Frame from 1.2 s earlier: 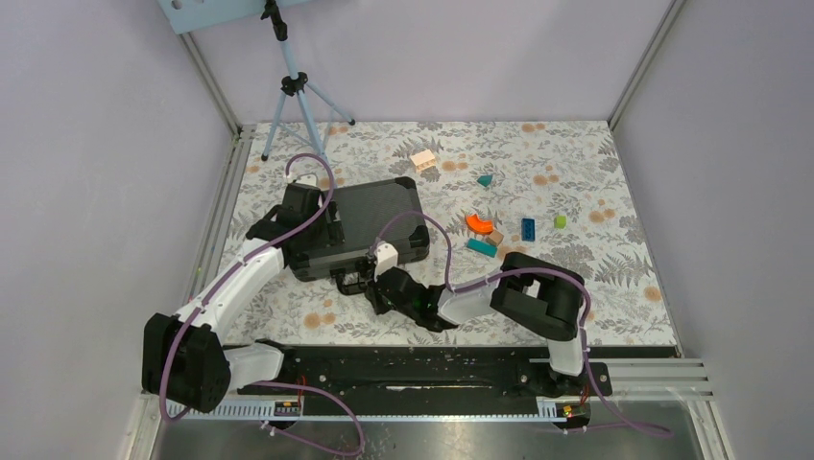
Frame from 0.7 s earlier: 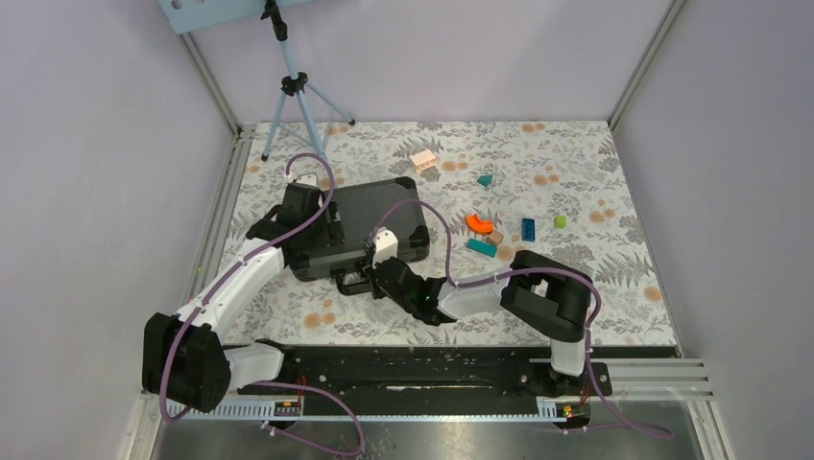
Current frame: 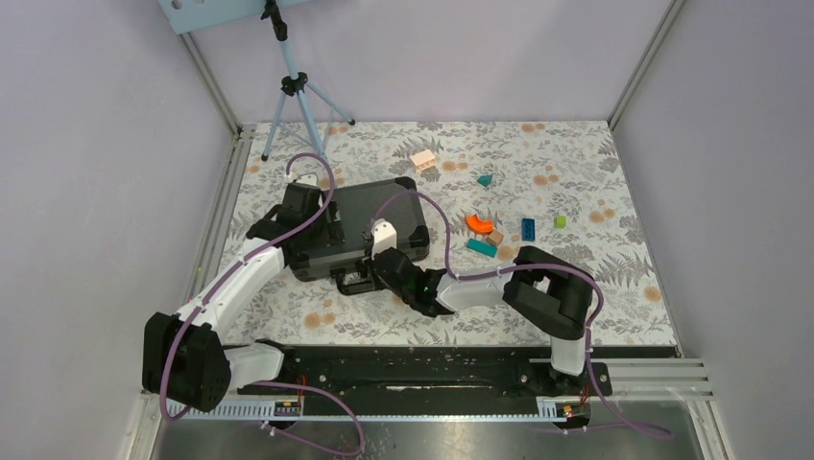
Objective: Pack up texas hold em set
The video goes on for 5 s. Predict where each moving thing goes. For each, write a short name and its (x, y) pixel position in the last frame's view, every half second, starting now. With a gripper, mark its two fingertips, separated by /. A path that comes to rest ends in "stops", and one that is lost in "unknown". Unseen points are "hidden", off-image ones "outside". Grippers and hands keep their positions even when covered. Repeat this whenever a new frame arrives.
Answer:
robot's left gripper: (311, 240)/(339, 235) (311, 239)/(339, 235) (313, 180)/(343, 175) (309, 189)/(334, 184) (313, 190)/(338, 185) (317, 190)/(342, 185) (324, 188)/(349, 184) stops
robot's right gripper: (369, 264)/(369, 263) (384, 258)/(384, 258) (388, 269)/(388, 269) (388, 274)/(388, 274) (370, 276)/(370, 276) (359, 271)/(359, 271) (360, 277)/(360, 277) (362, 276)/(362, 276) (367, 275)/(367, 275) stops

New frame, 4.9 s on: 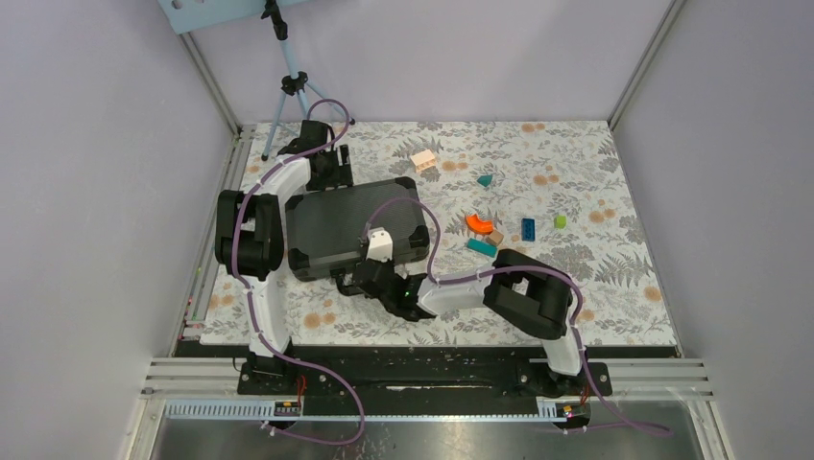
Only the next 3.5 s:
robot's left gripper: (327, 188)/(351, 184) (327, 188)/(351, 184) (327, 186)/(351, 182) (327, 183)/(351, 180) (327, 183)/(351, 180) (327, 183)/(351, 180) (328, 180)/(353, 177) (304, 177)/(337, 172)
robot's right gripper: (368, 274)/(368, 274) (368, 272)/(369, 272) (366, 272)/(366, 272) (366, 269)/(366, 269) (393, 273)/(394, 273) (421, 260)/(422, 259) (475, 246)/(481, 246) (475, 264)/(497, 268)

